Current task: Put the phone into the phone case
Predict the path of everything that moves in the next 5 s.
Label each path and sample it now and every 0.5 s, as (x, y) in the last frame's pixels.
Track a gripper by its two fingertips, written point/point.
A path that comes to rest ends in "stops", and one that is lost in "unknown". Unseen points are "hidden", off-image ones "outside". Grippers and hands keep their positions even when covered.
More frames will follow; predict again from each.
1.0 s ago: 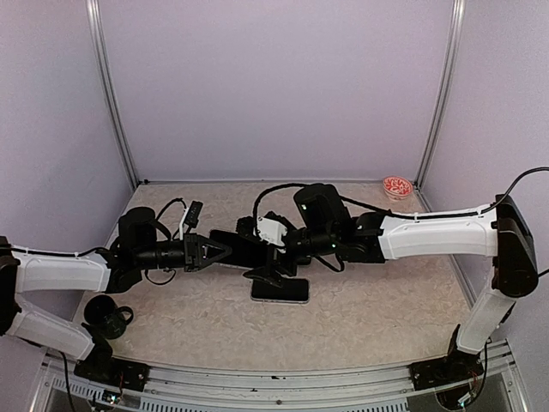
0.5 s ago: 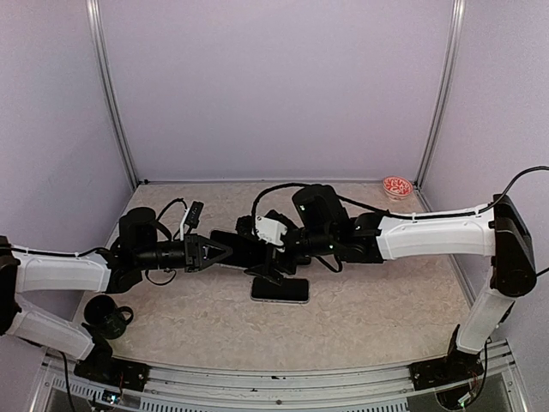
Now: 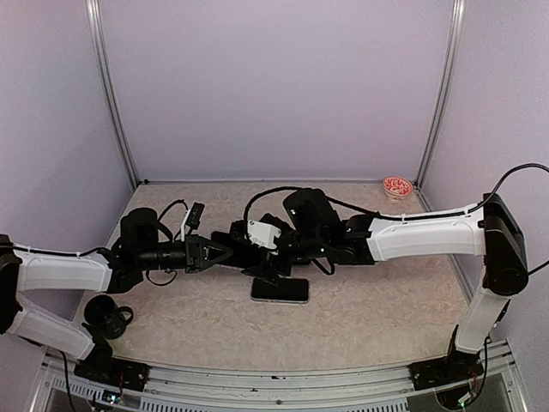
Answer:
black phone in clear case: (241, 251) (242, 252) (243, 253) (253, 247) (272, 229) (282, 223) (285, 224) stops
robot's left gripper: (231, 253)/(232, 252) (232, 254)/(233, 253) (232, 256)/(234, 255) (226, 248)/(232, 242) (204, 241)/(211, 231) (196, 245)/(203, 234) (195, 247)/(202, 236) stops
robot's right gripper: (243, 273)/(250, 235) (242, 272)/(248, 239) (243, 273)/(248, 242) (248, 269)/(253, 238) (278, 247)/(283, 219) (286, 237)/(289, 212) (291, 235)/(293, 211) (290, 237)/(292, 213) (289, 238)/(291, 213) (290, 235)/(292, 208) (292, 225)/(301, 196)

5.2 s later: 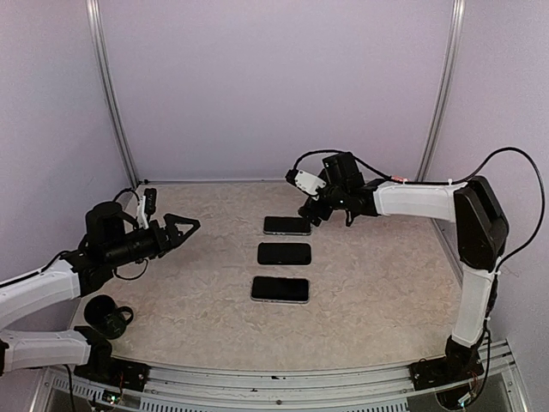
robot's left gripper: (182, 234)/(198, 223) (149, 208)/(173, 195) (122, 194)/(150, 184) (119, 196)/(147, 186) (119, 196)/(146, 186) (123, 205)/(150, 195) (122, 207)/(149, 196) (114, 203)/(142, 192) (110, 210)/(138, 200) stops
robot's right gripper: (301, 212)/(317, 184) (350, 197)/(376, 185) (385, 203)/(415, 199) (395, 207)/(426, 203) (395, 205)/(425, 200) (393, 209)/(423, 205) (393, 213)/(423, 210) (394, 212)/(424, 211) (406, 199)/(438, 199) (413, 197)/(446, 197) (418, 195)/(450, 195)

